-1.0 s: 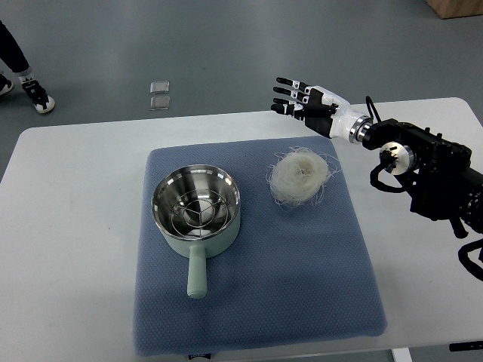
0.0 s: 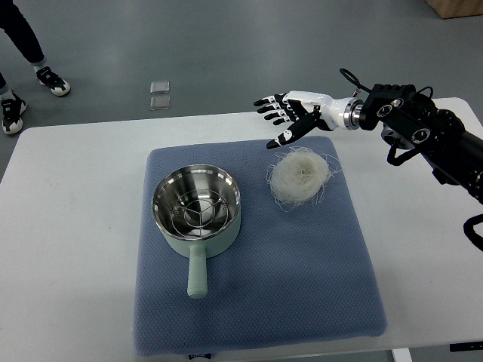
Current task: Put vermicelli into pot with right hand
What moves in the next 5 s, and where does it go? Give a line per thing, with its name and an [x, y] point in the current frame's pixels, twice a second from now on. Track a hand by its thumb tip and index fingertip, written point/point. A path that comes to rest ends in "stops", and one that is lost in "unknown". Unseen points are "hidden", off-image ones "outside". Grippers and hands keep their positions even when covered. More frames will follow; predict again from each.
white vermicelli bundle: [300, 176] [300, 176] [301, 179] [294, 182] [288, 178] [263, 128] [206, 154] [185, 192] [190, 207] stops
right robot hand: [268, 146]/[254, 104] [297, 175]/[266, 136] [316, 195]/[282, 155] [313, 197]/[275, 164] [297, 188]/[273, 159] [274, 137]/[252, 102] [221, 159]/[186, 126] [202, 194]/[155, 162] [206, 199]/[148, 161] [218, 168]/[173, 123] [259, 140]/[231, 107]

